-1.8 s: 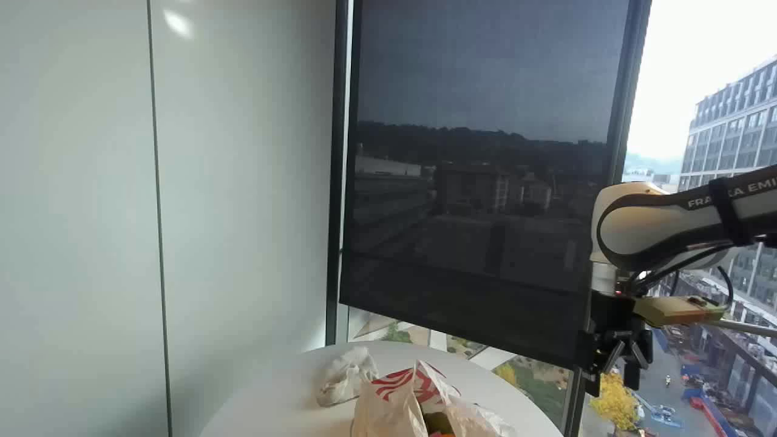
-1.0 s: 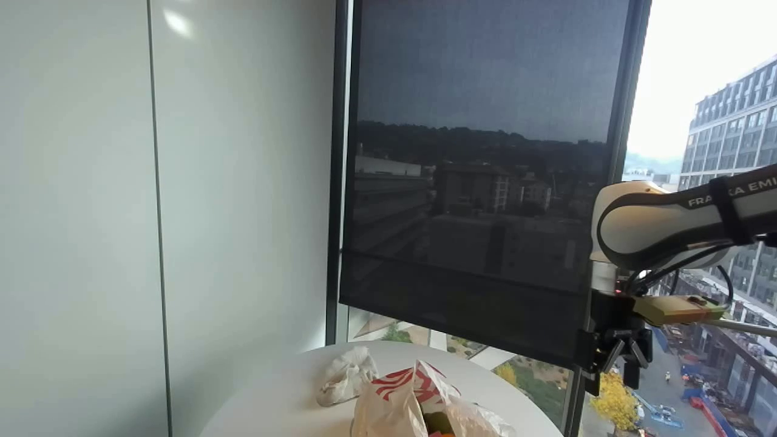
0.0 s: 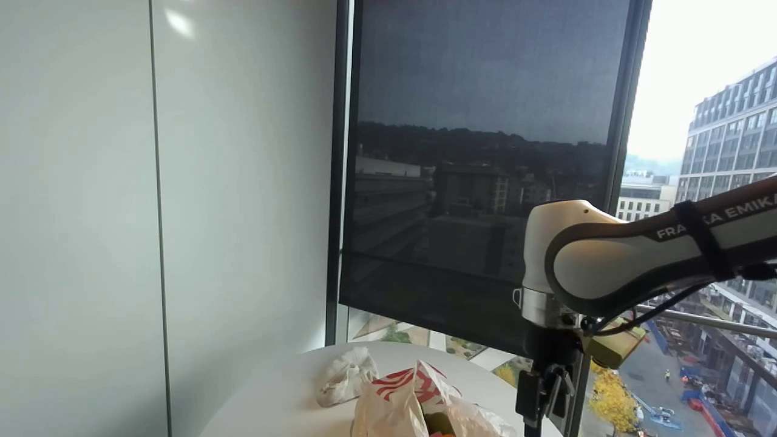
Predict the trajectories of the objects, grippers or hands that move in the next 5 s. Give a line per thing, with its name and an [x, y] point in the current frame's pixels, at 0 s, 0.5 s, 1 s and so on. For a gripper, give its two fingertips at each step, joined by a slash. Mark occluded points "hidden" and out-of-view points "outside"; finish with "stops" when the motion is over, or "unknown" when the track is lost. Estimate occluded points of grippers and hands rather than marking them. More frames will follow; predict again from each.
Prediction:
gripper: [556, 412]/[534, 436] [544, 423]/outside outside outside outside [475, 426]/[449, 435] [475, 419]/[451, 434] [450, 416]/[427, 433] [445, 428]/outside outside outside

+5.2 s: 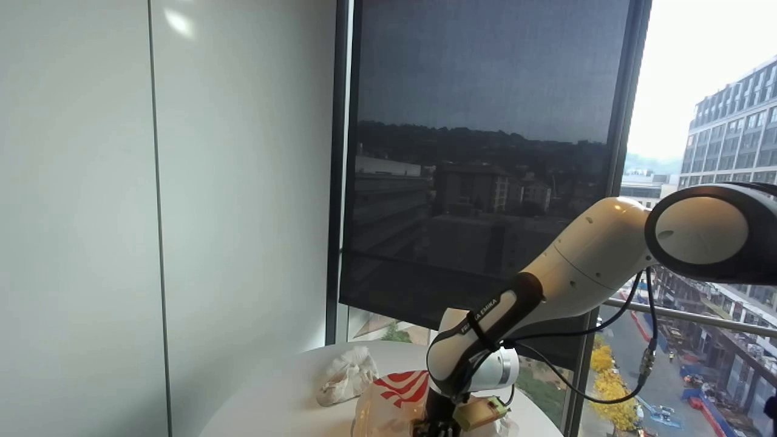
pink cloth: hidden hidden hidden [465, 420] [431, 403] [389, 408] [361, 429] hidden hidden hidden hidden
green and orange plush toy: hidden hidden hidden [439, 426] hidden [430, 425] [420, 424] [432, 426] stops
gripper: outside outside outside [470, 411]/[467, 411] [441, 363]/[438, 363] [390, 372]/[388, 373] [357, 420]/[354, 422] outside outside [360, 427]/outside [433, 411]/[409, 430]

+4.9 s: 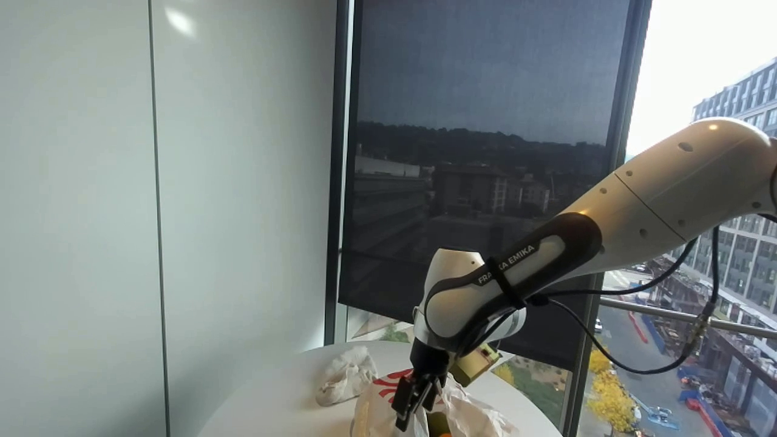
gripper: [426, 408]/[402, 427] [456, 430]/outside [480, 427]/outside [472, 424]/outside outside outside outside outside outside outside outside

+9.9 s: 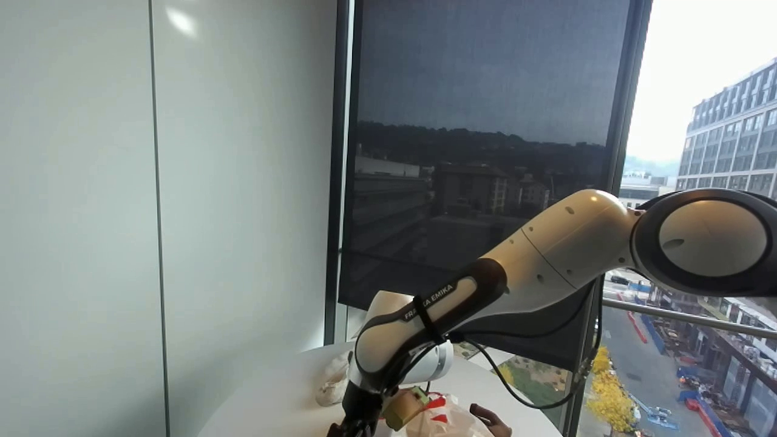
gripper: outside outside outside [422, 436]/outside [425, 434]/outside [426, 426]/outside [431, 425]/outside [424, 427]/outside [425, 424]/outside [424, 418]/[402, 436] [419, 418]/[401, 435]

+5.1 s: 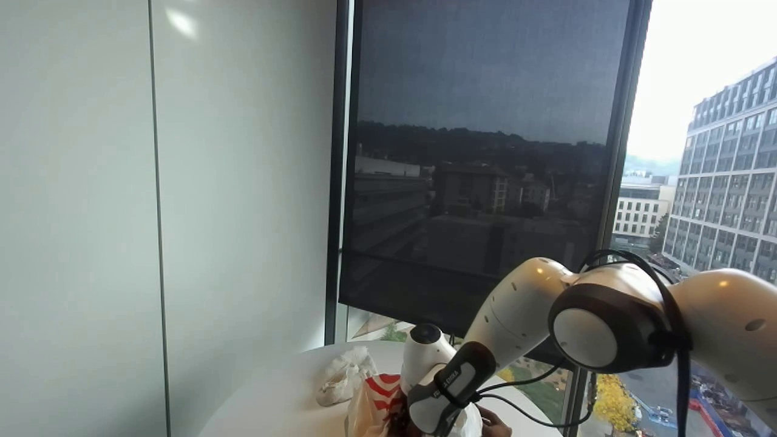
gripper: [418, 419]/[402, 435] [415, 425]/[405, 435] [406, 436]/outside outside outside outside outside outside outside outside [432, 423]/outside

